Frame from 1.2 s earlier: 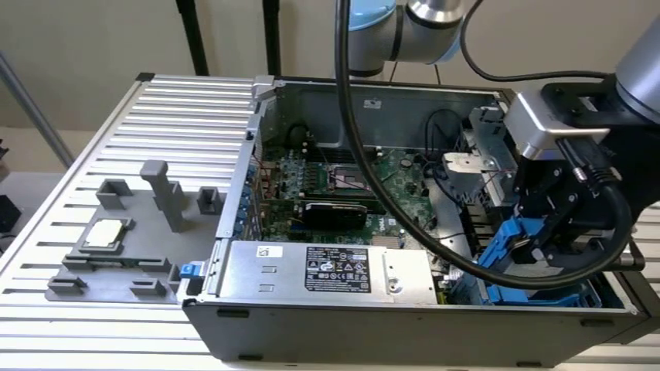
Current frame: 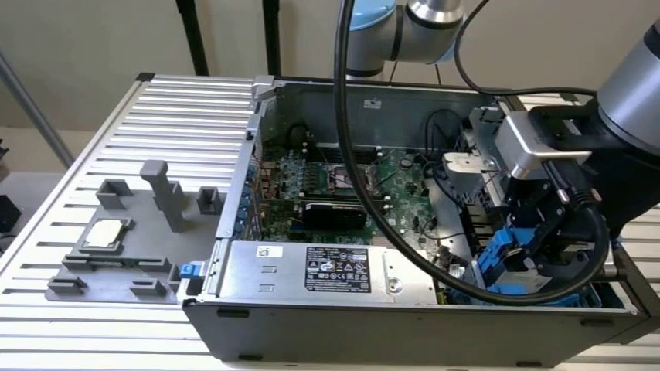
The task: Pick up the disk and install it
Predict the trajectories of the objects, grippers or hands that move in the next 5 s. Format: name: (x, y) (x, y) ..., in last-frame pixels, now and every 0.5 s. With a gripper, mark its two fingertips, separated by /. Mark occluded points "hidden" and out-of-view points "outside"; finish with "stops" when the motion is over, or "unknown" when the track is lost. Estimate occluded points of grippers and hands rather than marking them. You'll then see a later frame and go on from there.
gripper: (540, 261)/(540, 261) (529, 222)/(567, 295) (530, 222)/(568, 295) (533, 221)/(571, 295) (533, 221)/(571, 295) (533, 221)/(571, 295) (533, 221)/(571, 295) (538, 218)/(577, 292) (557, 207)/(601, 282) (576, 201)/(623, 276) (598, 238)/(598, 238)

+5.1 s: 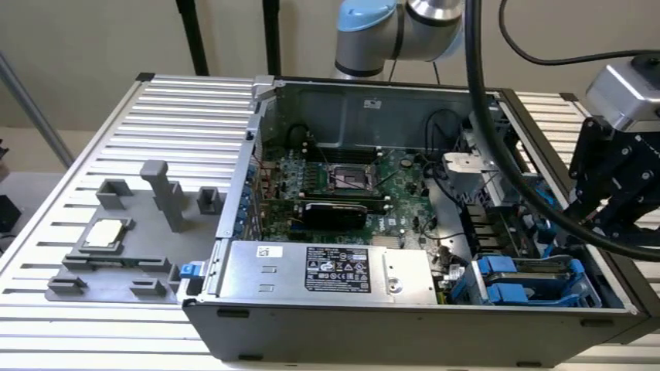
gripper: (598, 237)/(598, 237) (590, 233)/(590, 233) (585, 234)/(585, 234) (580, 238)/(580, 238) (565, 201)/(606, 267) (562, 201)/(603, 267) (558, 202)/(599, 268) (563, 211)/(606, 281) (571, 221)/(616, 294) (576, 222)/(621, 295) (579, 220)/(623, 293)

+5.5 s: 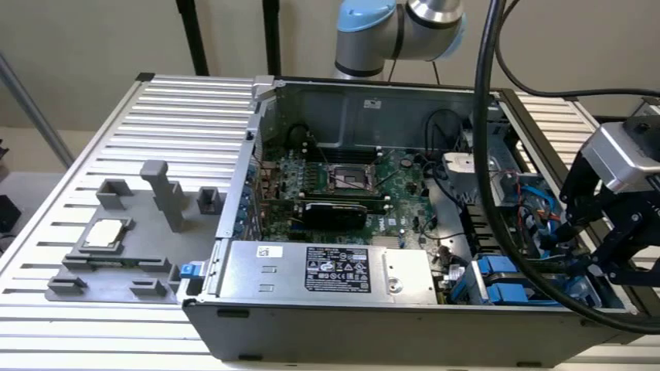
gripper: (577, 221)/(622, 294) (590, 259)/(590, 259) (590, 258)/(590, 258) (590, 257)/(590, 257) (590, 256)/(590, 256) (591, 255)/(591, 255) (586, 253)/(586, 253) (571, 254)/(571, 254) (569, 257)/(569, 257) stops

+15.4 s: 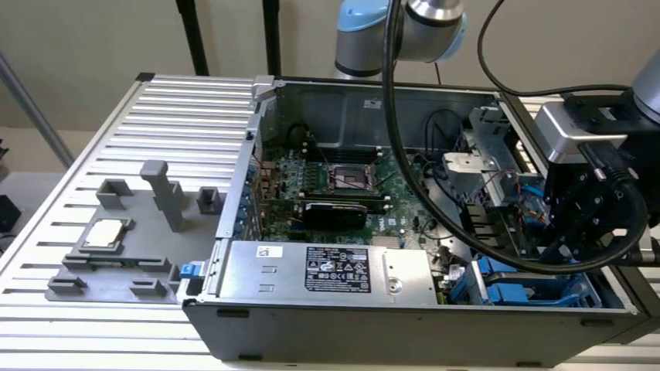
drive cable with black connector: (532, 224) (537, 218) (541, 219) (546, 224) (545, 224) (545, 225) (544, 225) (544, 225) stops
gripper: (574, 255)/(574, 255) (584, 248)/(584, 248) (599, 236)/(599, 236) (602, 231)/(602, 231) (589, 236)/(589, 236) (569, 200)/(612, 272) (563, 197)/(604, 266) (560, 198)/(600, 267) (564, 217)/(587, 256) (571, 240)/(571, 240) (571, 241)/(571, 241)

